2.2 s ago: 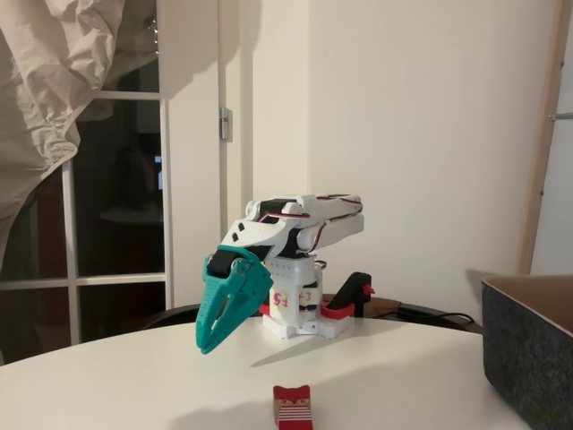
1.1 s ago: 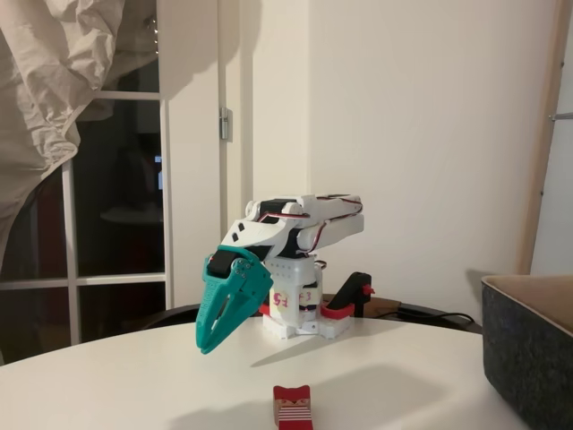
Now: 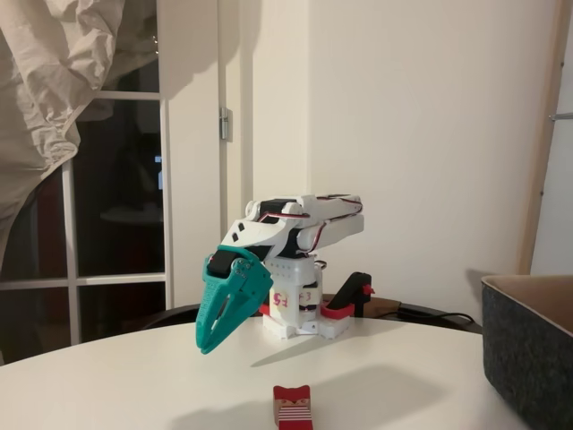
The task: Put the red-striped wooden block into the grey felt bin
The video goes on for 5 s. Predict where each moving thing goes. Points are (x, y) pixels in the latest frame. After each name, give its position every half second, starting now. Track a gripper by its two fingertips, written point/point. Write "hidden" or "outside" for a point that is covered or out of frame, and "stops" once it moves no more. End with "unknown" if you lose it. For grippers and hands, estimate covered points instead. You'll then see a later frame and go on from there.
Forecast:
gripper: (170, 304)/(170, 304) (170, 304)/(170, 304) (170, 304)/(170, 304) (165, 283)/(165, 282) (168, 134)/(167, 133) (156, 140)/(142, 111) (217, 272)/(173, 244) (279, 311)/(256, 306) (336, 368)/(340, 381) outside outside

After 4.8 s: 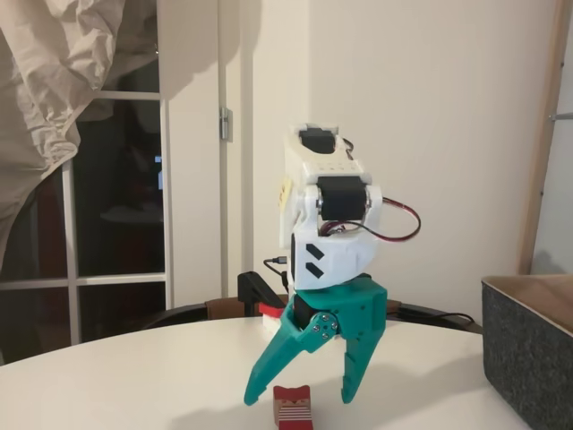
red-striped wooden block: (293, 410) (292, 411) (291, 411) (291, 411) (292, 411) (281, 400) (255, 382) (227, 348) (230, 286) (271, 272) (374, 241)
gripper: outside outside outside outside outside outside outside (190, 371)/(170, 362) (187, 257)/(171, 241) (249, 243)/(237, 226) (406, 201)/(403, 180)

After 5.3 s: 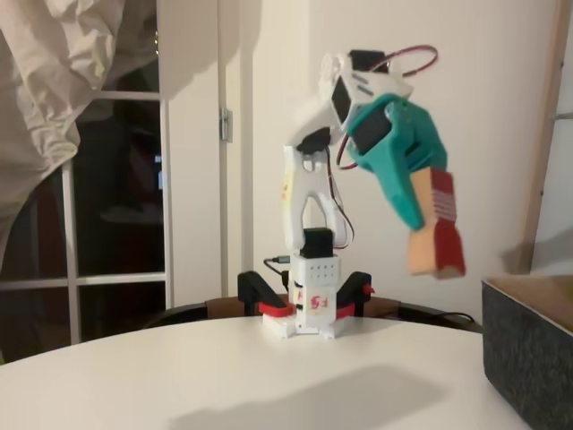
red-striped wooden block: (435, 223) (531, 213) (552, 266) (563, 307) (560, 321) stops
gripper: (491, 154)/(494, 130) outside outside outside outside (508, 158)/(533, 111) (183, 202)/(151, 173) (101, 185)/(84, 163) (142, 199)/(133, 183) (161, 269)/(149, 253) (166, 294)/(156, 282)

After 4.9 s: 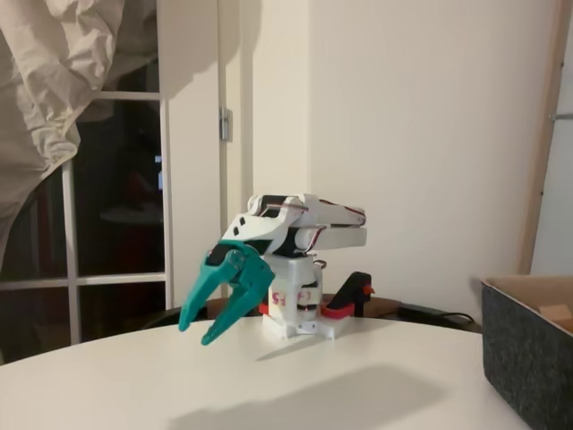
gripper: (165, 292)/(154, 278) (166, 293)/(166, 292) stops

